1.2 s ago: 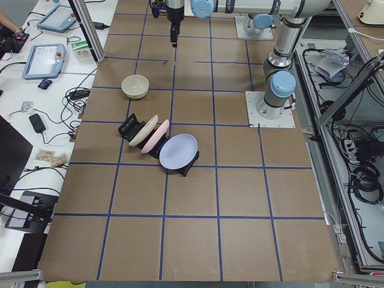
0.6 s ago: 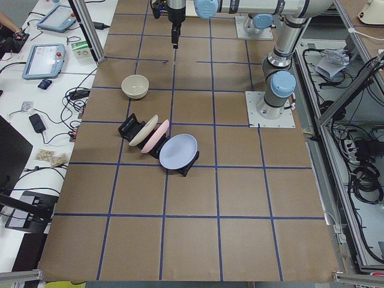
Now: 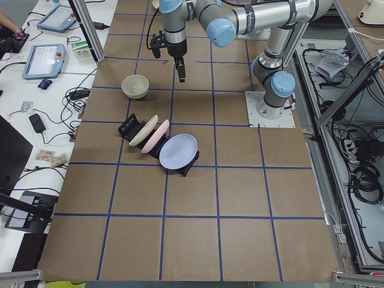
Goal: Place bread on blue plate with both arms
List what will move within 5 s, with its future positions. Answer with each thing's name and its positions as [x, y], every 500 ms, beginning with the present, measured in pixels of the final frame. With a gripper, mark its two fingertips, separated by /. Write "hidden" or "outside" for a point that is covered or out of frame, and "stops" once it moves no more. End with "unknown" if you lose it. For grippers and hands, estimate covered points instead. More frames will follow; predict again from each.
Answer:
blue plate: [178, 151] [178, 151] [178, 151] [178, 151] [178, 151] [178, 151] [178, 152] [183, 145] [197, 127] [206, 108] [197, 87]
robot's left gripper: [182, 80]/[179, 66] [195, 136]/[185, 121] [200, 165]/[187, 152] [197, 165]/[185, 154] [194, 164]/[188, 157] [193, 163]/[189, 160] [190, 162]/[190, 162] [192, 161]/[192, 161] [203, 149]/[203, 149] [222, 110]/[222, 110] [196, 79]/[196, 79]

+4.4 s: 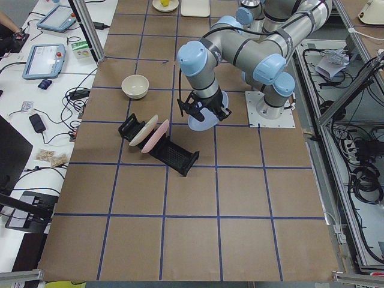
blue plate: [208, 111] [198, 91] [189, 71] [182, 55] stops
yellow ridged bread: hidden hidden hidden hidden hidden hidden [176, 31] [176, 46] [177, 51] [178, 56] [178, 57]
robot's left gripper: [222, 118]/[222, 118] [202, 83]/[202, 83] [182, 69]/[182, 69] [184, 65]/[184, 65] [183, 66]/[183, 66] [179, 68]/[179, 64] [177, 70]/[178, 57] [174, 58]/[175, 46] [173, 48]/[176, 36] [181, 49]/[183, 38] [179, 49]/[182, 37]
robot's right gripper: outside outside outside outside [180, 4]/[180, 4] [177, 19]/[177, 19] [177, 32]/[177, 31] [176, 46]/[176, 45] [177, 53]/[177, 52] [178, 56]/[178, 56] [177, 58]/[178, 53]

